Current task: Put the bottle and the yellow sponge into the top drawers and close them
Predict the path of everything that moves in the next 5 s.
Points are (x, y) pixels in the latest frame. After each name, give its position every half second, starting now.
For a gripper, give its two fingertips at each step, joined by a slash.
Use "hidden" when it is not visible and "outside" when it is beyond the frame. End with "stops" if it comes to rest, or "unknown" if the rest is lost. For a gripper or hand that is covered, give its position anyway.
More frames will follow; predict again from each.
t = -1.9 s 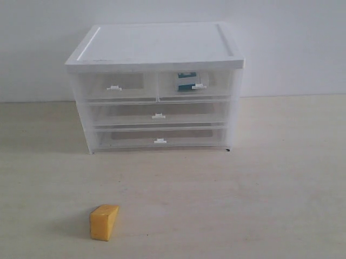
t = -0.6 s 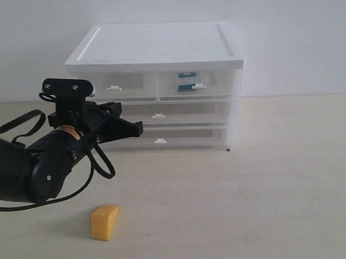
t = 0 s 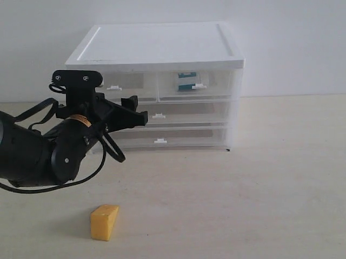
small clear plastic drawer: (117, 85) (117, 85) (117, 85) (117, 85) (117, 86) (114, 91) (113, 98) (111, 105) (110, 109) (108, 112) (108, 113)
robot's left gripper: (104, 99)/(135, 101) (98, 90)/(129, 92) (100, 85)/(126, 85) (105, 84)/(129, 84) (106, 85)/(121, 84) (101, 93)/(117, 93) (104, 105)/(121, 105) (102, 118)/(121, 119) (101, 127)/(120, 128) (95, 134)/(136, 137) (96, 149)/(138, 152)

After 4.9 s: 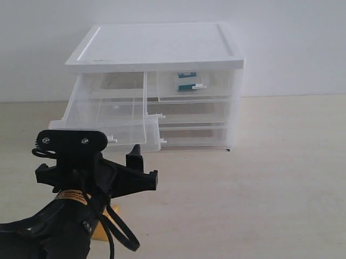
robot's left gripper: (93, 145)/(136, 147) (82, 165)/(128, 173) (93, 184)/(98, 188) (98, 151)/(100, 154) (143, 212)/(145, 218) outside (141, 212)/(142, 217) (96, 154)/(97, 157) outside (72, 224)/(75, 227) (71, 207)/(111, 230)

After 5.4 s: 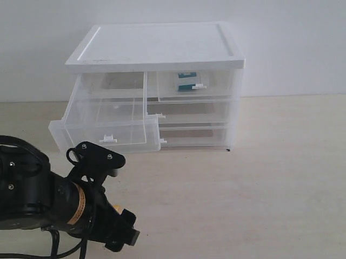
yellow wedge sponge: (104, 222) hidden (106, 225) (96, 224) (69, 158) (90, 114) (111, 101) (113, 110) stops
robot's left gripper: (88, 212)/(127, 230) (94, 214)/(122, 228) (94, 210)/(113, 220) (82, 227)/(97, 249) (45, 142)/(65, 161) (60, 80)/(83, 92) (95, 93)/(114, 101) (102, 99)/(122, 106) (91, 85)/(123, 96) (64, 105)/(70, 108) (83, 170)/(85, 171)

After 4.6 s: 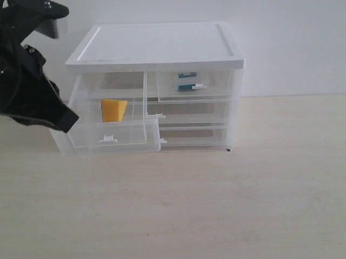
yellow wedge sponge: (113, 110) (113, 110) (114, 108) (114, 93) (119, 81) stops
small clear plastic drawer: (108, 113) (108, 113) (108, 111) (107, 100) (114, 91) (117, 85) stops
robot's left gripper: (61, 120)/(63, 121) (95, 163)/(96, 164) (105, 137)/(107, 138) (103, 108)/(105, 109) (111, 94)/(113, 95) (110, 84)/(112, 84) (68, 91)/(70, 92) (39, 128)/(41, 129) outside outside outside

